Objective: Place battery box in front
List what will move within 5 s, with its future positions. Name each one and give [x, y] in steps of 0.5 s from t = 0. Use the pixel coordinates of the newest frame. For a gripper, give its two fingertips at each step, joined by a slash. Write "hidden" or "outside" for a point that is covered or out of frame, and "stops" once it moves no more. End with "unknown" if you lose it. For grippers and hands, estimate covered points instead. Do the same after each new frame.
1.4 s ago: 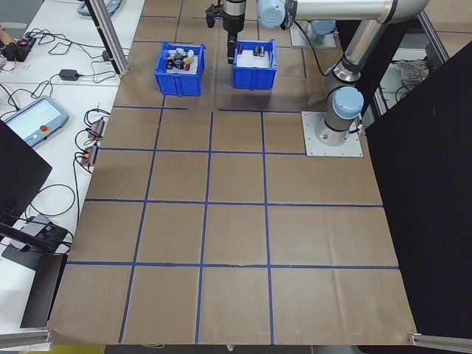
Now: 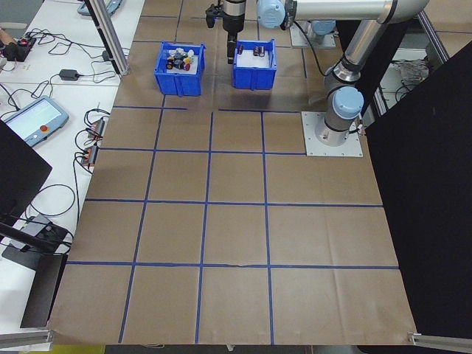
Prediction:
blue bin with colorful buttons: [180, 69] [180, 69] [180, 69] [180, 69] [180, 69] [180, 69] [180, 69] [179, 70] [179, 71] [178, 51] [178, 26]
right gripper: [231, 57]/[231, 63] [232, 58]/[232, 64] [233, 58]/[234, 65] [238, 58]/[242, 66] [255, 56]/[269, 67] [259, 56]/[277, 63] [263, 56]/[284, 58] [266, 57]/[280, 59] [269, 58]/[276, 59] stops
left gripper: outside outside outside outside [188, 35]/[208, 39] [189, 45]/[210, 48] [191, 57]/[212, 58] [192, 58]/[206, 58] [194, 59]/[200, 59] [195, 39]/[199, 39] [195, 14]/[200, 14]

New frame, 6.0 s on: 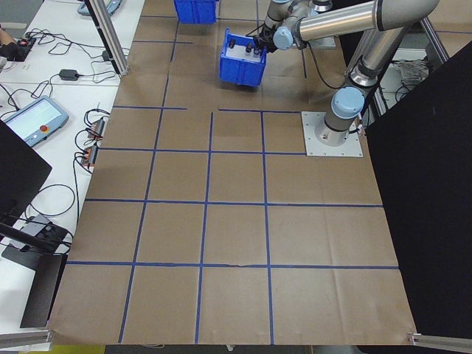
blue bin with colorful buttons: [196, 2] [201, 2] [206, 1] [211, 1] [218, 1] [225, 1] [231, 4] [235, 15] [239, 26] [242, 31] [245, 36]
blue bin with dark batteries: [243, 59] [224, 60] [204, 61] [184, 63] [184, 62] [183, 62] [183, 63] [184, 65] stops
right gripper: [263, 55]/[266, 56] [243, 56]/[247, 58] [224, 58]/[227, 59] [204, 59]/[208, 60] [202, 58]/[206, 59] [201, 57]/[205, 58] [198, 55]/[205, 57] [196, 53]/[210, 56] [194, 52]/[214, 55] [198, 51]/[210, 56] [202, 51]/[206, 57]
left gripper: outside outside outside outside outside outside outside outside [256, 15]/[260, 15] [259, 21]/[263, 21] [262, 26]/[265, 26]

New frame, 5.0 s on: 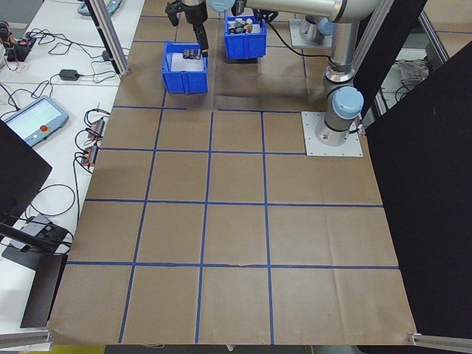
blue bin with colorful buttons: [246, 36] [247, 44] [249, 52] [248, 56] stops
right gripper: [202, 51]/[206, 58] [210, 53]/[212, 59] [218, 54]/[219, 61] [223, 55]/[223, 62] stops
left gripper: [262, 27]/[265, 27] [264, 34]/[267, 34] [265, 42]/[269, 42] [265, 47]/[269, 47] [264, 49]/[269, 49] [261, 49]/[271, 48] outside outside outside outside outside

